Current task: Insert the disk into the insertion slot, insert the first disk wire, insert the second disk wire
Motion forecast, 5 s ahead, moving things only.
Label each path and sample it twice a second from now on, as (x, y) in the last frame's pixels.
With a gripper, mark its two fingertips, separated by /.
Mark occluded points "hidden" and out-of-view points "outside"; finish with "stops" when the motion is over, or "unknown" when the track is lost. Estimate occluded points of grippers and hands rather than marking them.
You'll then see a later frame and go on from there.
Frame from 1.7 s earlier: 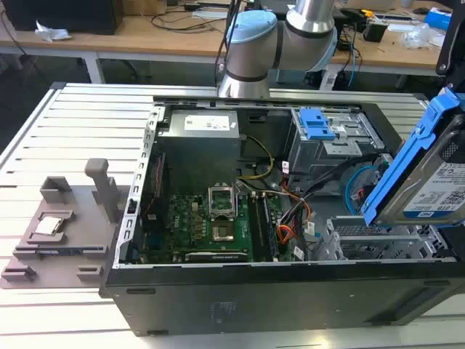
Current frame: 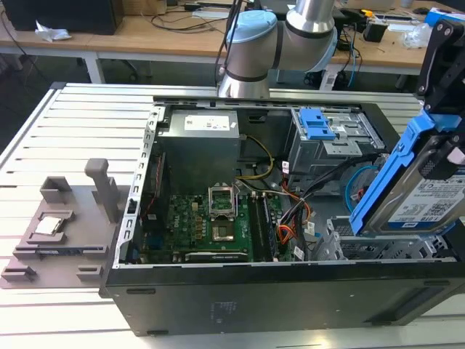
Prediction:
hard disk in blue caddy: (430, 180) (427, 184) (425, 188) (422, 191) (419, 195) (416, 198) (413, 202) (414, 203) (418, 198) (415, 193) (411, 189)
gripper: (417, 153)/(432, 173) (412, 160)/(426, 180) (410, 162)/(423, 183) (407, 166)/(421, 186) (404, 170)/(417, 190) (402, 173)/(414, 194) (399, 177)/(412, 197) (397, 179)/(409, 200) (402, 173)/(414, 194) (400, 169)/(412, 189) (396, 165)/(407, 185)

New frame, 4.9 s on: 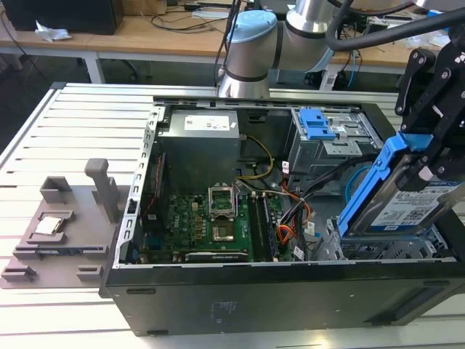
hard disk in blue caddy: (411, 189) (409, 189) (407, 189) (405, 189) (403, 189) (400, 192) (396, 196) (392, 200) (389, 205) (384, 211) (379, 218)
gripper: (396, 165)/(408, 185) (390, 162)/(401, 181) (390, 160)/(400, 179) (389, 162)/(399, 181) (387, 165)/(397, 184) (384, 169)/(394, 188) (380, 176)/(389, 194) (377, 180)/(386, 199) (375, 184)/(383, 202) (374, 186)/(382, 204) (373, 183)/(384, 207)

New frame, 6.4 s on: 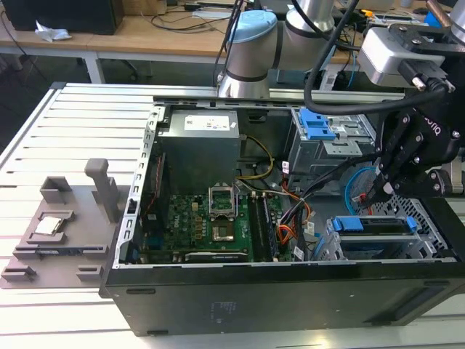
gripper: (378, 195)/(378, 195) (378, 195)/(378, 195) (380, 189)/(380, 189) (380, 188)/(380, 188) (378, 191)/(378, 191) (376, 194)/(377, 194) (376, 194)/(376, 194) (376, 194)/(376, 195) (376, 194)/(377, 195) (372, 186)/(380, 203) (369, 180)/(377, 197)

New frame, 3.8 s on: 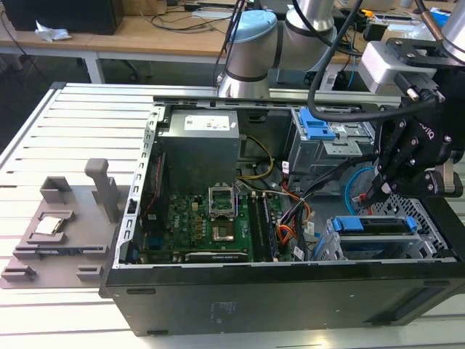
gripper: (376, 194)/(376, 195) (373, 188)/(379, 201) (372, 185)/(380, 202) (369, 179)/(376, 195) (367, 181)/(375, 197) (365, 180)/(372, 196) (369, 185)/(376, 201) (369, 187)/(376, 201) (371, 192)/(373, 196) (372, 194)/(374, 197) (377, 203)/(379, 207)

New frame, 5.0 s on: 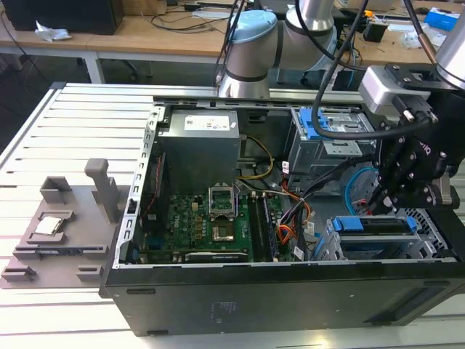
multicolored power wire with black connector: (369, 204) (373, 209) (375, 212) (377, 212) (378, 213) (380, 214) (380, 214) (378, 210) stops
gripper: (377, 203)/(379, 207) (381, 212)/(383, 216) (384, 216)/(386, 220) (390, 216)/(393, 220) (394, 217)/(396, 221) (394, 218)/(396, 223) (394, 219)/(396, 223) (391, 214)/(393, 218) (387, 208)/(389, 212) stops

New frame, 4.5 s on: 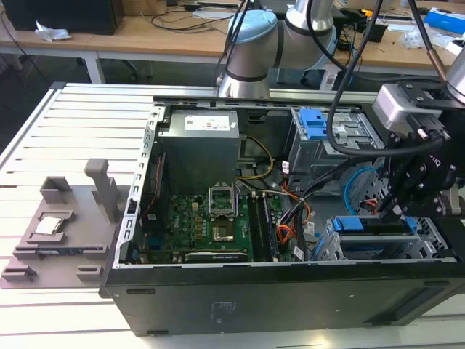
gripper: (386, 210)/(388, 214) (386, 211)/(388, 215) (387, 211)/(389, 215) (389, 211)/(391, 215) (388, 212)/(390, 216) (388, 213)/(390, 216) (387, 210)/(391, 219) (389, 208)/(393, 217) (394, 201)/(399, 209) (401, 192)/(406, 201) (404, 193)/(405, 195)

